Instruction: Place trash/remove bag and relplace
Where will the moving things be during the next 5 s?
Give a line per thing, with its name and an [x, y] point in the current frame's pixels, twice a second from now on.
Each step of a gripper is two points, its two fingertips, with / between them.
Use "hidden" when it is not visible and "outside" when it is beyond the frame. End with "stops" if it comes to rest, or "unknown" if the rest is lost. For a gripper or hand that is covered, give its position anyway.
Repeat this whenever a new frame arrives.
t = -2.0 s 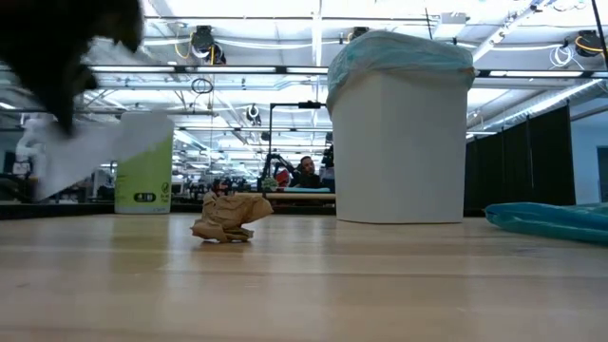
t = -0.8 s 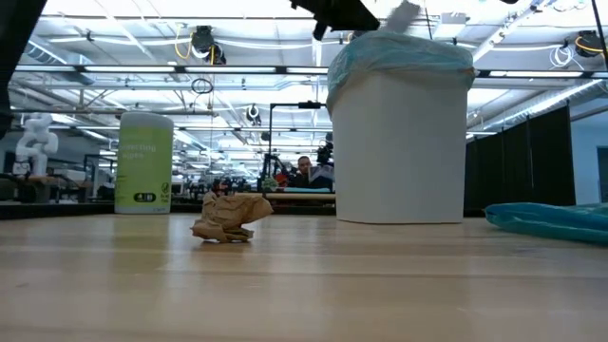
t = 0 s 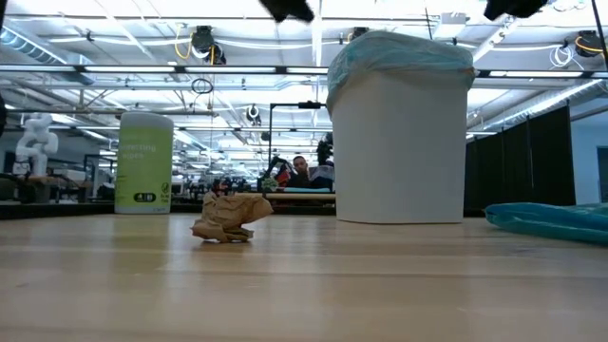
crumpled brown paper: [230, 218] [230, 218] [230, 218] [230, 218] [230, 218] [230, 218] [230, 218] [230, 218] [230, 218] [230, 218] [245, 176]
crumpled brown paper: hidden hidden hidden hidden hidden [508, 147] [381, 8] [400, 31] hidden hidden hidden
robot's left gripper: [305, 18]/[305, 18] [278, 33]/[278, 33] [261, 56]/[261, 56] [260, 59]/[260, 59] [259, 57]/[259, 57] [261, 60]/[261, 60] [255, 34]/[255, 34] [242, 23]/[241, 21] [202, 72]/[179, 48] [209, 180]/[185, 170] [235, 234]/[220, 232]
robot's right gripper: outside/[489, 25] outside/[564, 91] outside outside outside [452, 139]/[452, 139] outside [390, 37]/[390, 37] [374, 48]/[386, 48] [373, 47]/[387, 49] [379, 33]/[389, 43]

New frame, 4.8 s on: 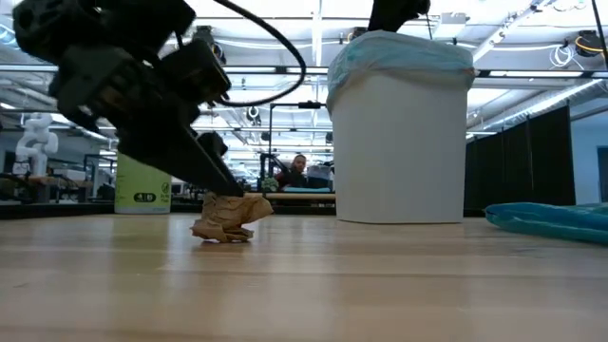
crumpled brown paper: [230, 218] [263, 130] [283, 77] hidden hidden hidden hidden hidden hidden hidden hidden
white trash bin: [400, 131] [398, 123] [396, 119] [396, 119] [396, 119] [396, 119] [396, 119] [396, 119] [396, 119] [366, 114] [339, 110]
light blue trash bag: [399, 66] [397, 53] [396, 46] [396, 46] [396, 46] [396, 46] [396, 46] [396, 46] [396, 46] [367, 35] [341, 28]
robot's left gripper: [236, 199]/[218, 192] [246, 218]/[242, 216] outside outside [385, 9]/[386, 4] [382, 19]/[385, 10] [383, 15]/[386, 2] [337, 27]/[337, 25] [325, 43]/[325, 43] [315, 36]/[315, 36] [299, 29]/[299, 29]
robot's right gripper: [371, 42]/[384, 47] [391, 1]/[396, 23] outside outside outside outside outside [449, 8]/[464, 9] [463, 67]/[463, 67] [422, 70]/[422, 70] [402, 78]/[402, 78]

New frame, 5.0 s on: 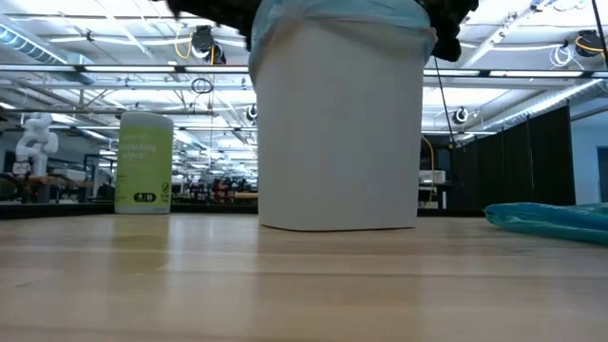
white trash bin: [339, 110] [312, 107] [311, 107] [311, 107] [311, 107] [309, 107] [306, 105] [318, 106] [327, 107] [333, 109] [339, 110]
light blue trash bag: [341, 28] [313, 21] [312, 21] [312, 21] [311, 20] [309, 15] [306, 6] [308, 8] [314, 12] [328, 17] [341, 23]
robot's left gripper: [299, 29]/[299, 29] [248, 30]/[248, 30] [249, 19]/[249, 19] [249, 20]/[249, 20] [249, 20]/[249, 20] [249, 19]/[249, 19] [235, 66]/[235, 66] [256, 87]/[256, 87] [271, 38]/[271, 38] [272, 33]/[272, 33] [270, 51]/[270, 51]
robot's right gripper: [402, 78]/[402, 78] [381, 69]/[381, 69] [417, 14]/[417, 14] [423, 28]/[422, 25] [394, 44]/[392, 26] [380, 3]/[380, 2] outside outside outside outside outside

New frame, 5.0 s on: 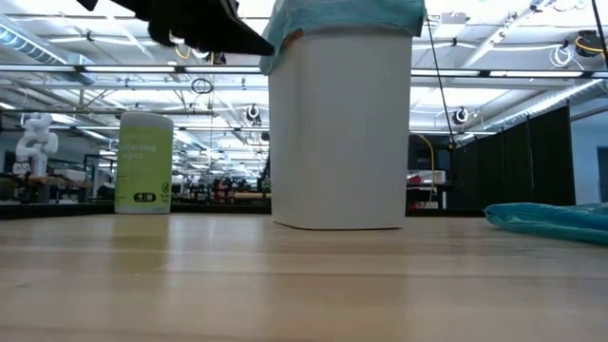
white trash bin: [339, 110] [339, 110] [339, 110] [341, 111] [344, 112] [344, 112] [344, 112] [347, 112] stops
light blue trash bag: [341, 23] [341, 23] [341, 23] [342, 22] [344, 21] [344, 21] [342, 22] [345, 23] [342, 21] [325, 13] [309, 6]
robot's left gripper: [270, 51]/[270, 51] [278, 39]/[278, 39] [281, 26]/[281, 30] [290, 47]/[291, 60] [298, 39]/[298, 40] outside outside [295, 39]/[293, 49] [301, 57]/[302, 60] outside outside

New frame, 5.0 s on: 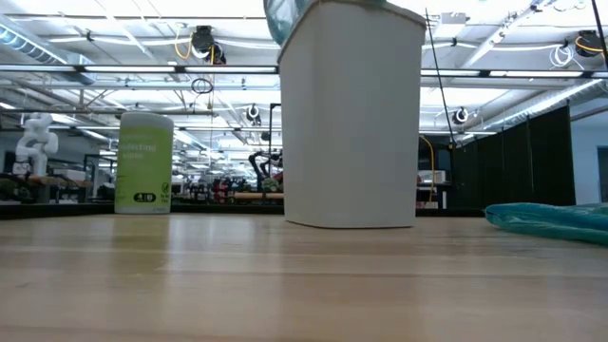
light blue trash bag: [309, 6] [296, 3] [288, 2] hidden hidden hidden hidden hidden hidden [287, 4] [286, 6]

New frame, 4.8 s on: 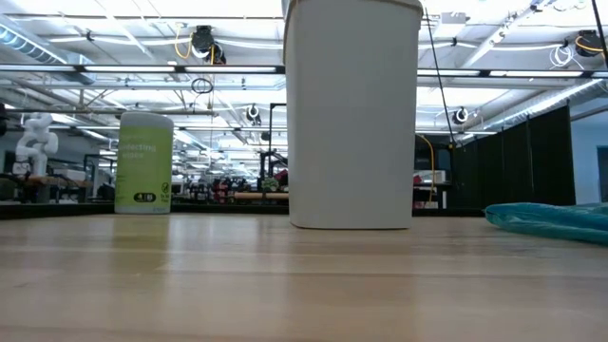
robot's right gripper: outside outside outside outside outside [285, 14]/[285, 14] outside outside outside outside outside

